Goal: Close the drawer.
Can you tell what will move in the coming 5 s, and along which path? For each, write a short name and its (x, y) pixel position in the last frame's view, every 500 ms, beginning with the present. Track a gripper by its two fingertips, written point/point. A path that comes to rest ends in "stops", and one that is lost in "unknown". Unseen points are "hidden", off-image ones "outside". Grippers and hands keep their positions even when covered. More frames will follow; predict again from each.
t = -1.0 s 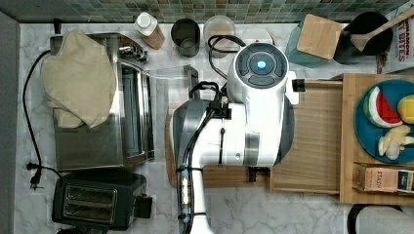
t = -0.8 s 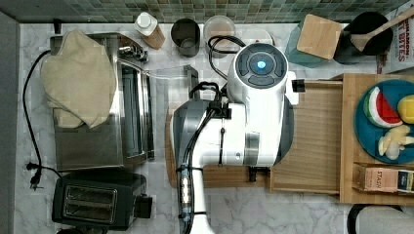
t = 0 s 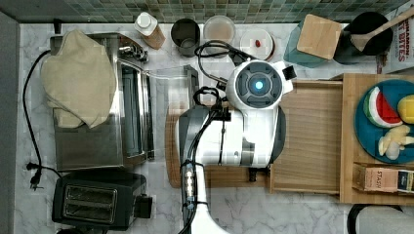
wooden drawer with black handle: (308, 136) (308, 136) (308, 136) (308, 136) (308, 136) (312, 136) (324, 136) (353, 137) (365, 137) (375, 138) (375, 138)
gripper: (243, 98)/(237, 95) (239, 124)/(233, 122) (241, 132)/(236, 131) (243, 130)/(238, 129) (248, 125)/(243, 124) (256, 124)/(251, 123) (270, 126)/(265, 126) (303, 126)/(298, 126) (322, 128)/(317, 127) stops

